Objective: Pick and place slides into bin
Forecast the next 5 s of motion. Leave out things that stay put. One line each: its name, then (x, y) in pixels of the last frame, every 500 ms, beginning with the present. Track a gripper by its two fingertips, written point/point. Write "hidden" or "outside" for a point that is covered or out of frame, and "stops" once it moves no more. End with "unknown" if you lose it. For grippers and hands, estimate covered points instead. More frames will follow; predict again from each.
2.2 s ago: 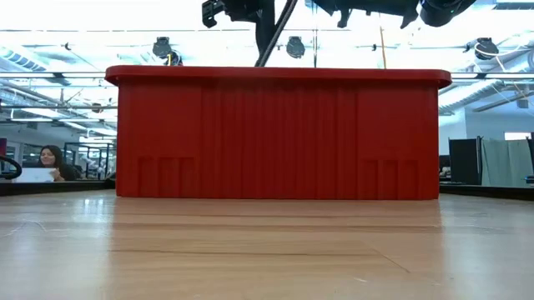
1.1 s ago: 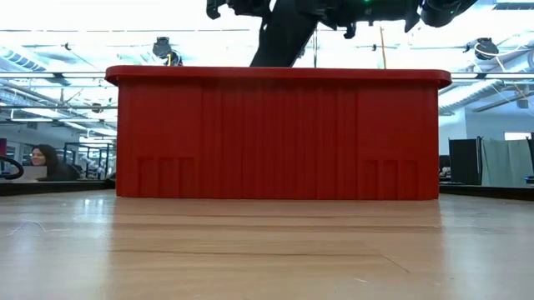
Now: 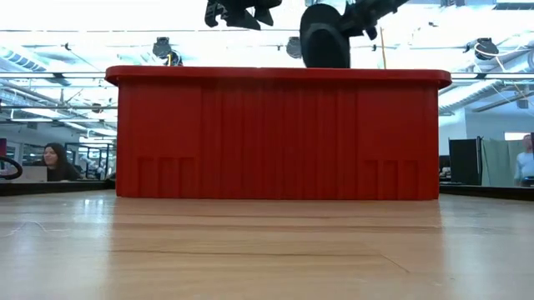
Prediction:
black slide sandal: (325, 47) (340, 65) hidden hidden hidden hidden hidden hidden hidden hidden hidden
robot's left gripper: (262, 27)/(273, 24) (261, 26)/(272, 23) (261, 26)/(273, 23) (261, 26)/(273, 23) (261, 26)/(273, 23) (261, 26)/(273, 23) (241, 11)/(248, 9) outside outside outside outside
robot's right gripper: (325, 34)/(326, 36) (343, 65)/(344, 67) (349, 96)/(350, 98) (351, 103)/(353, 105) (352, 105)/(357, 108) (349, 94)/(355, 97) (368, 39)/(370, 40) outside outside outside outside

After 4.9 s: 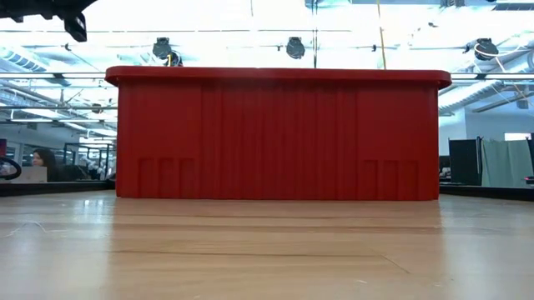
robot's left gripper: outside (113, 2)/(113, 1) (115, 6)/(114, 6) (94, 5)/(94, 4) (72, 2)/(71, 1) (75, 3)/(71, 1) stops

